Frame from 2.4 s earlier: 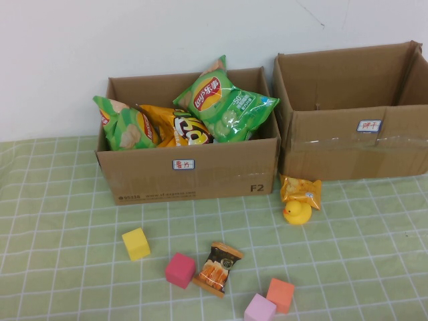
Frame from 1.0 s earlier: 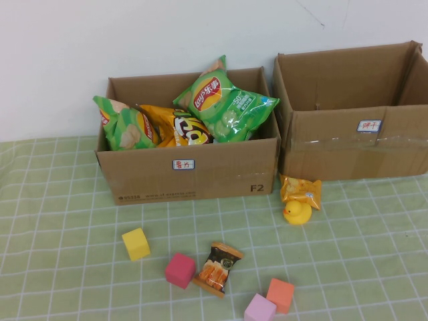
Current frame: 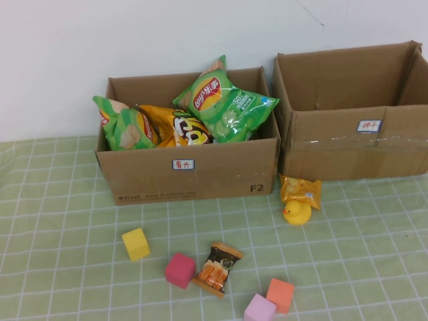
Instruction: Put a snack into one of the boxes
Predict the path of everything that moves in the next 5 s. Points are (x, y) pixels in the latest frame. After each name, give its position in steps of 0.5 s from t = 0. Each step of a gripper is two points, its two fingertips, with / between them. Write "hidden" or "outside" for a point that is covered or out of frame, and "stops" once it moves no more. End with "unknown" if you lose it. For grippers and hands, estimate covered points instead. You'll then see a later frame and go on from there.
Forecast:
black and orange snack packet: (218, 269) (218, 269) (218, 269) (218, 269) (218, 269) (217, 272) (218, 259) (309, 108) (332, 15) hidden hidden
left gripper: outside (9, 293)/(5, 280) (105, 269)/(106, 245) (173, 261)/(183, 241) (223, 265)/(245, 258) (221, 285)/(243, 281) (223, 270)/(251, 269) (304, 124)/(332, 122) (326, 30)/(345, 24) outside outside

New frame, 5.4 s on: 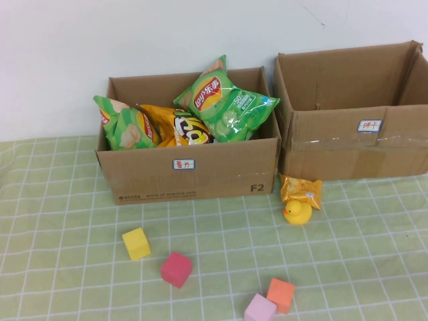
golden yellow snack packet: (301, 191) (301, 191) (301, 191) (301, 191) (301, 191) (298, 197) (292, 210) (287, 221) (287, 221) (290, 222) (284, 199)
yellow rubber duck: (297, 213) (297, 213) (297, 213) (297, 213) (297, 213) (294, 218) (286, 232) (280, 243) (280, 243) (268, 248) (265, 249)
left gripper: outside (108, 158)/(103, 129) (91, 308)/(68, 254) outside outside outside outside outside outside outside outside
right gripper: outside outside outside (390, 209)/(389, 199) (330, 196)/(329, 189) (294, 197)/(292, 190) (293, 218)/(289, 210) (292, 234)/(286, 225) (292, 232)/(283, 218) (283, 232)/(283, 213) (273, 207)/(280, 187)

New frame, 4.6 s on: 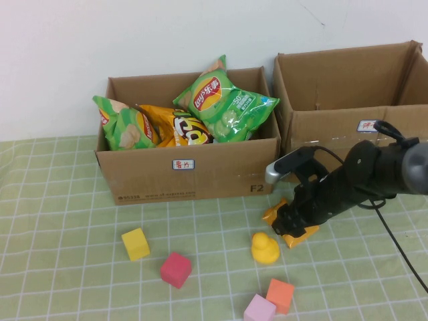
golden yellow snack packet: (290, 223) (283, 193) (338, 19) hidden hidden hidden hidden hidden hidden hidden hidden
right gripper: (281, 233)/(283, 213) (271, 200)/(280, 181) (314, 60)/(322, 32) (308, 64)/(316, 40) (301, 67)/(310, 48) (261, 83)/(265, 73) (315, 149)/(311, 141) outside outside outside outside

